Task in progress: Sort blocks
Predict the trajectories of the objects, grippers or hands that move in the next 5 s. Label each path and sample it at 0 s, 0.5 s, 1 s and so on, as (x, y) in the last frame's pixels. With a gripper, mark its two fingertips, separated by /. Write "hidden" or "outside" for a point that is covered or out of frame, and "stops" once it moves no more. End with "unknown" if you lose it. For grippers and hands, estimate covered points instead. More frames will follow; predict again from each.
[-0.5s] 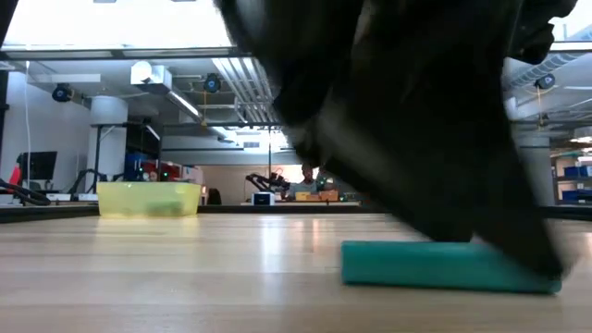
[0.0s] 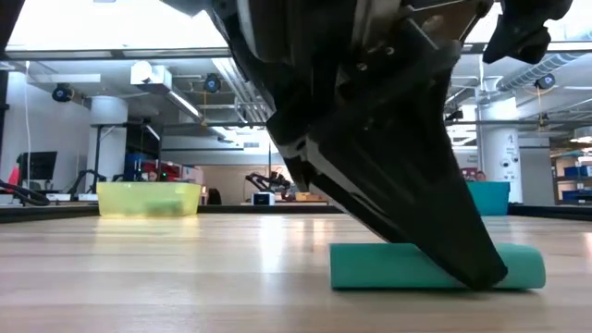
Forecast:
green cylindrical block: (438, 266) (329, 206) (220, 146) (170, 151) (160, 200) (158, 210) stops
left gripper: (490, 282)/(444, 266) (358, 215)/(336, 206) (225, 149)/(229, 146) (166, 134)/(182, 130) (156, 153)/(176, 142) outside outside outside (100, 0)/(123, 0) (124, 15)/(140, 37) (150, 59)/(162, 83)
right gripper: (485, 60)/(488, 62) (460, 67)/(464, 69) (436, 73)/(440, 77) (417, 72)/(420, 75) (400, 64)/(404, 68) outside outside outside (473, 44)/(477, 49) (488, 45)/(494, 50) (488, 51)/(495, 56)

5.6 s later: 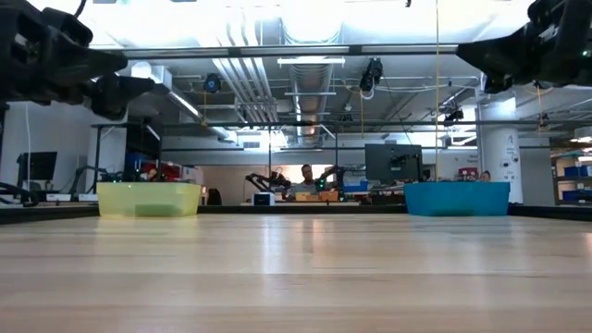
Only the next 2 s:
left gripper: (128, 61)/(154, 84) (132, 74)/(158, 92) (132, 79)/(158, 96) stops

